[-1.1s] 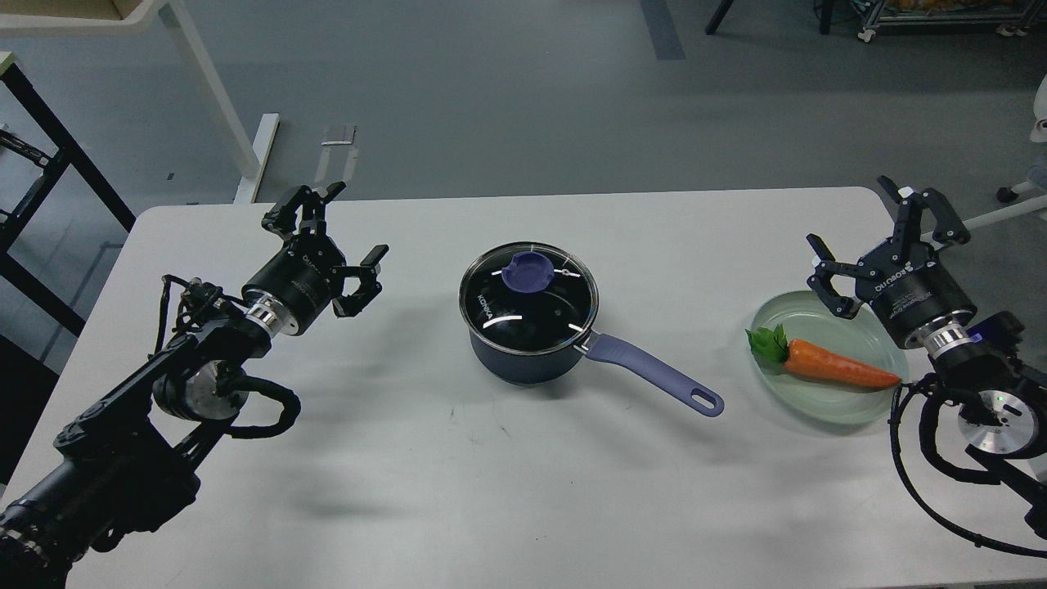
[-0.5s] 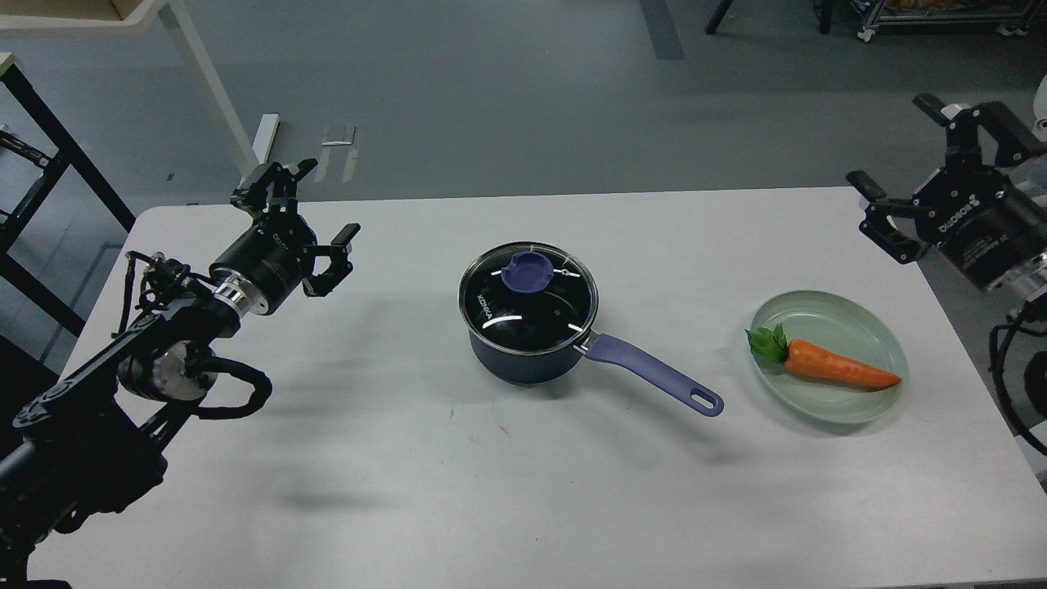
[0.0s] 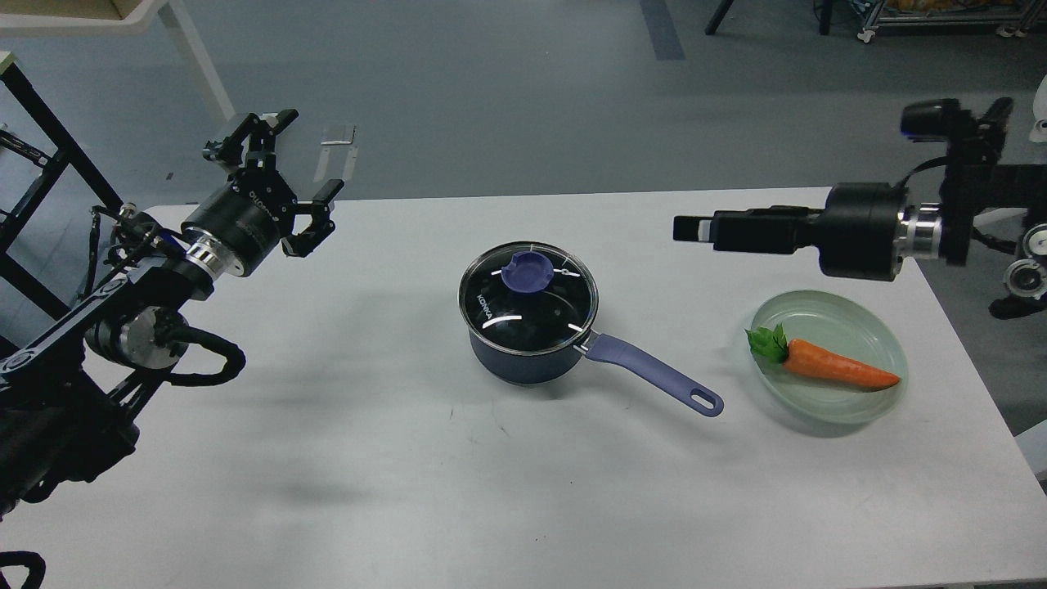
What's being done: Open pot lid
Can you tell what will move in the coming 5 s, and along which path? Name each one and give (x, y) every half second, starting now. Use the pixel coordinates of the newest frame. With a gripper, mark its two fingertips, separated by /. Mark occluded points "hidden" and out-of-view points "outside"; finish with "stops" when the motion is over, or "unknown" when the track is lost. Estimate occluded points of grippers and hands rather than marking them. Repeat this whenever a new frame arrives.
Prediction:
glass lid with purple knob: (528, 296) (530, 296) (529, 296) (527, 299) (524, 309) (529, 307) (539, 304) (540, 305) (539, 305) (513, 295) (355, 296)
robot's left gripper: (287, 114)/(331, 178) (309, 85)/(354, 153) (318, 74)/(365, 143) (345, 71)/(385, 143) (494, 85)/(466, 112) (580, 274)/(549, 213) (558, 303)/(525, 251) (561, 305)/(528, 255) (560, 293)/(546, 271) (535, 263)/(521, 239) (365, 278)/(348, 259)
robot's right gripper: (680, 223)/(716, 221) (628, 379)/(655, 330) (639, 399)/(655, 365) (644, 390)/(651, 374) (648, 386)/(655, 373) (653, 386)/(659, 372) (661, 387)/(668, 373) stops

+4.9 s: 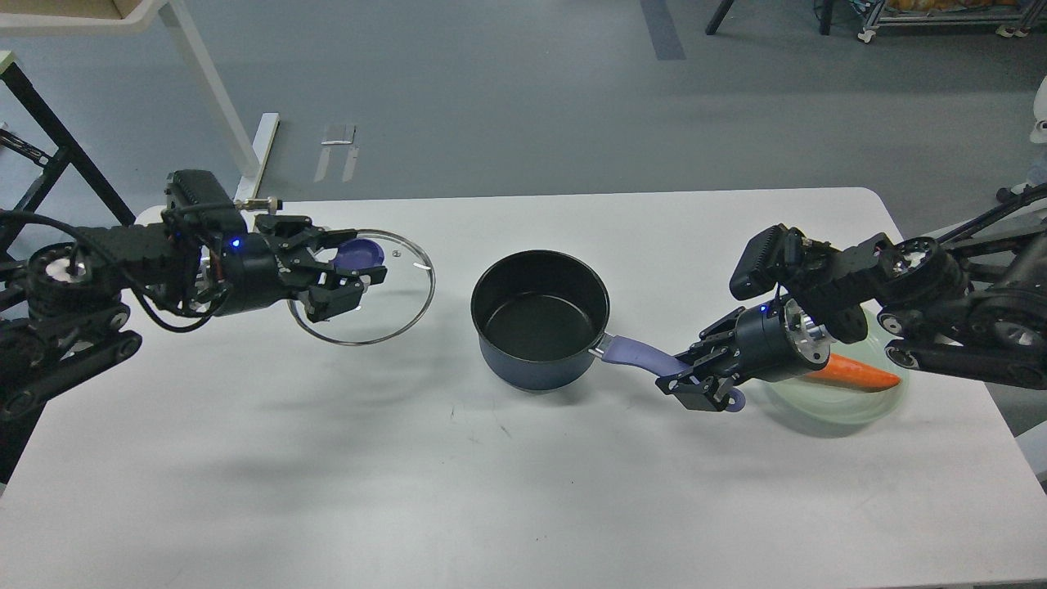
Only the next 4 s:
glass lid with purple knob: (362, 286) (311, 362) (290, 375) (296, 383) stops
robot's left gripper: (381, 265)/(364, 245) (328, 342)/(311, 322) (307, 357)/(285, 333) (309, 374)/(271, 329) (310, 214)/(264, 208) (296, 155)/(262, 178) (263, 112)/(268, 172) (299, 123)/(332, 182) (312, 165)/(353, 224)
robot's right gripper: (662, 386)/(669, 372) (662, 385)/(670, 371) (661, 385)/(669, 371) (661, 384)/(668, 370) (661, 391)/(677, 359) (678, 357)/(710, 311) (797, 131)/(822, 167) (869, 91)/(830, 162) (787, 142)/(740, 209)

